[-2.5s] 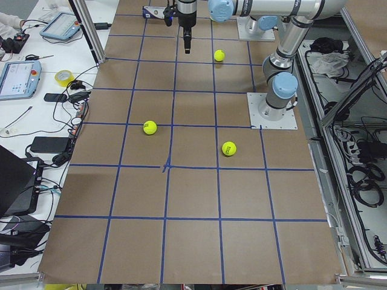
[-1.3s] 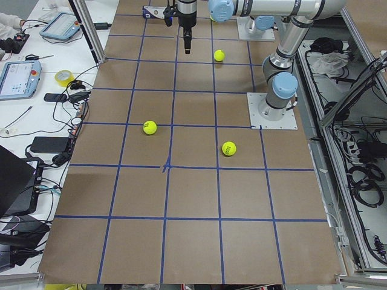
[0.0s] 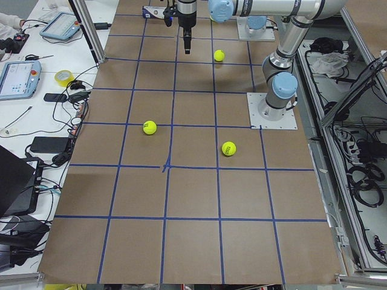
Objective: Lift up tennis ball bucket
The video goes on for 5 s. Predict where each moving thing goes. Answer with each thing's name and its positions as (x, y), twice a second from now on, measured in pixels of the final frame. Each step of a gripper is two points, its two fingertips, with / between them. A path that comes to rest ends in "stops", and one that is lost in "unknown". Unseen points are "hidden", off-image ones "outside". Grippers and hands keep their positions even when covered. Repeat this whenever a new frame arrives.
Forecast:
white and blue tennis ball can: (158, 13) (158, 13) (158, 13) (157, 14) (153, 22) (155, 38) (157, 55) (159, 71) stops
robot's left gripper: (188, 55)/(187, 42) (188, 55)/(187, 42) (187, 55)/(187, 42) (187, 55)/(187, 42) (185, 56)/(185, 44) (181, 61)/(182, 48) stops
robot's right gripper: (162, 2)/outside (160, 13)/(161, 6) (159, 21)/(160, 14) (159, 21)/(160, 16) (158, 30)/(156, 25) (162, 48)/(156, 43) (164, 61)/(157, 57) (166, 75)/(158, 72) (165, 75)/(156, 72) (163, 73)/(153, 71) (165, 73)/(152, 71)

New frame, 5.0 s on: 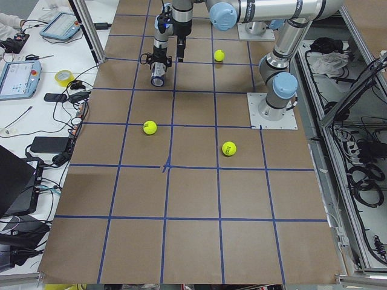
white and blue tennis ball can: (158, 71) (154, 70) (156, 69) (156, 70) (155, 70) (155, 70) (155, 70) (155, 70) (155, 69) (154, 68) (151, 65)
robot's left gripper: (181, 62)/(182, 49) (181, 63)/(182, 50) (175, 62)/(176, 48) (165, 69)/(166, 53) (157, 74)/(157, 58) (152, 82)/(150, 66) (152, 85)/(150, 70) (154, 84)/(151, 69) (155, 81)/(152, 68) (153, 76)/(152, 70) (145, 65)/(145, 64)
robot's right gripper: (165, 73)/(152, 71) (160, 54)/(146, 50) (162, 26)/(149, 18) (177, 4)/outside outside outside stops

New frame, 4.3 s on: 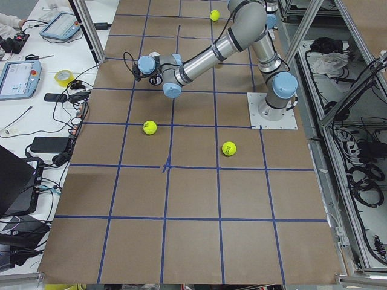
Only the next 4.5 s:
white and blue tennis ball can: (155, 69) (152, 66) (150, 64) stops
robot's left gripper: (155, 78)/(153, 70) (148, 70)/(148, 67) (143, 58)/(143, 58) (146, 54)/(146, 54) (146, 52)/(146, 52) (149, 55)/(149, 53) (151, 53)/(151, 44) (152, 43)/(151, 31) (159, 38)/(160, 26) (172, 47)/(171, 36)

